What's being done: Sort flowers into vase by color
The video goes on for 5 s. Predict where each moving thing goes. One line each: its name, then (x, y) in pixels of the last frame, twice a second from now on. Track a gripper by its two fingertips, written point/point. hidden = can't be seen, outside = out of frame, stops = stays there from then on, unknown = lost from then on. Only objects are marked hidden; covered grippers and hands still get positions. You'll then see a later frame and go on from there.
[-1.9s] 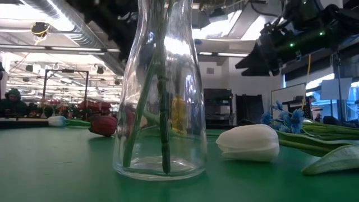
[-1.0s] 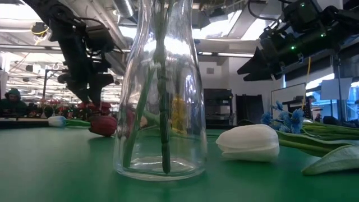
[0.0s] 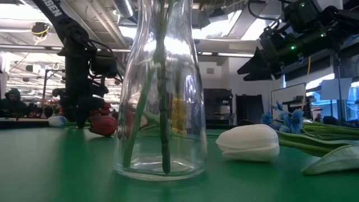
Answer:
light blue tulip: (68, 122) (68, 121) (78, 92) (92, 52) (109, 16) (136, 12) (164, 9) (177, 8) (179, 9) stops
robot's left gripper: (73, 124)/(81, 129) (73, 126)/(74, 126) (87, 92)/(87, 92) (96, 48)/(96, 48) (114, 13)/(114, 13) outside outside outside outside outside outside
robot's right gripper: (237, 72)/(244, 79) (237, 71)/(243, 79) (237, 72)/(244, 80) (235, 58)/(238, 72) outside/(230, 9) outside/(194, 18) (175, 8)/(179, 22) (176, 8)/(178, 19) (177, 10)/(177, 10) (177, 4)/(177, 12) (177, 9)/(178, 16)

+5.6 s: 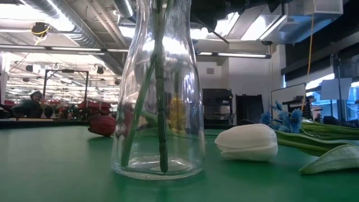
light blue tulip: (179, 9) (169, 11) (159, 12) (180, 7) (217, 5) (217, 10) (212, 14) hidden hidden hidden hidden
robot's left gripper: outside outside outside outside outside (108, 3)/outside (139, 32)/(145, 27) (168, 19)/(171, 13) (174, 25)/(177, 15) (180, 28)/(183, 18) (181, 25)/(182, 24)
robot's right gripper: (177, 9)/(178, 16) (178, 13)/(178, 15) (179, 17)/(179, 18) (177, 7)/(177, 7) outside (215, 1)/(215, 1) (203, 32)/(203, 32) (188, 34)/(188, 34) (185, 29)/(185, 29) (180, 29)/(180, 29) (180, 31)/(179, 31)

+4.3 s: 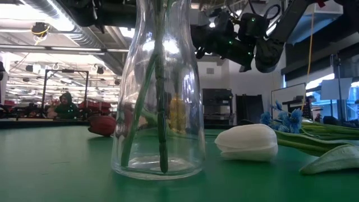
robot's left gripper: (180, 27)/(183, 16) (180, 28)/(182, 23) (179, 19)/(180, 19) (162, 16)/(162, 16) (169, 35)/(169, 35) (171, 32)/(171, 32) (175, 46)/(175, 46) (177, 59)/(177, 59) (177, 64)/(181, 62) (159, 60)/(166, 58) (129, 51)/(135, 46)
robot's right gripper: (181, 27)/(181, 27) (180, 31)/(180, 31) (182, 25)/(181, 28) (193, 6)/(185, 21) (213, 32)/(212, 41) (233, 45)/(230, 51) (252, 71)/(248, 76) (257, 71)/(253, 77) (255, 65)/(250, 72) (255, 66)/(251, 73) (260, 50)/(255, 60)

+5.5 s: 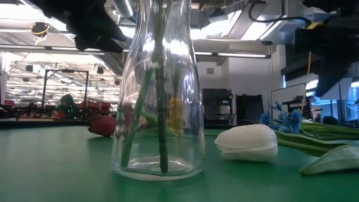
sprig of small blue flowers: (306, 125) (306, 125) (306, 125) (283, 106) (260, 70) (236, 30) (215, 13) (204, 15) (198, 22) (192, 43) (186, 55)
robot's left gripper: (123, 50)/(126, 40) (121, 51)/(123, 38) (122, 49)/(124, 36) (122, 49)/(124, 37) (123, 49)/(125, 36) (131, 33)/(133, 19) (137, 55)/(144, 48) (142, 58)/(148, 52) (142, 58)/(148, 52) stops
robot's right gripper: (321, 89)/(319, 96) (353, 102)/(346, 108) outside (324, 132)/(323, 132) (262, 37)/(262, 37) outside (208, 25)/(208, 26) (192, 34)/(192, 34) (184, 42)/(184, 42) (180, 70)/(180, 70) (180, 76)/(180, 80)

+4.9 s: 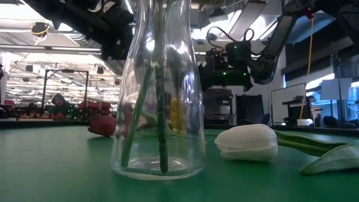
sprig of small blue flowers: (185, 55) (189, 57) (192, 59) stops
robot's left gripper: (141, 59)/(147, 53) (140, 61)/(146, 56) (140, 61)/(146, 56) (138, 64)/(144, 59) (136, 66)/(141, 59) (134, 67)/(139, 58) (133, 69)/(138, 60) (130, 72)/(135, 64) (110, 84)/(110, 72) (106, 107)/(104, 100) (110, 94)/(109, 83)
robot's right gripper: (179, 75)/(180, 78) (185, 69)/(186, 75) (195, 61)/(196, 67) (219, 59)/(221, 61) (254, 31)/(241, 50) (307, 38)/(278, 67) outside/(306, 97) outside/(344, 155) (295, 113)/(260, 115) (216, 108)/(213, 104) (199, 133)/(198, 129)

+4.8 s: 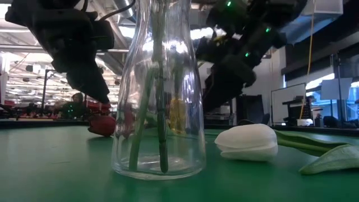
red tulip: (132, 127) (132, 127) (137, 126) (156, 71) hidden hidden hidden hidden hidden hidden (179, 70)
robot's left gripper: (108, 102)/(107, 94) (113, 85)/(113, 73) (113, 85)/(112, 73) (115, 55)/(113, 37) (110, 20)/outside (112, 23)/(109, 5) (110, 35)/(109, 19) (109, 36)/(109, 20) (111, 50)/(113, 36) (111, 57)/(114, 43) (111, 56)/(113, 42)
robot's right gripper: (198, 113)/(197, 112) (199, 139)/(198, 136) (200, 138)/(200, 138) (199, 88)/(199, 88) (208, 4)/(208, 4) outside outside outside outside outside outside

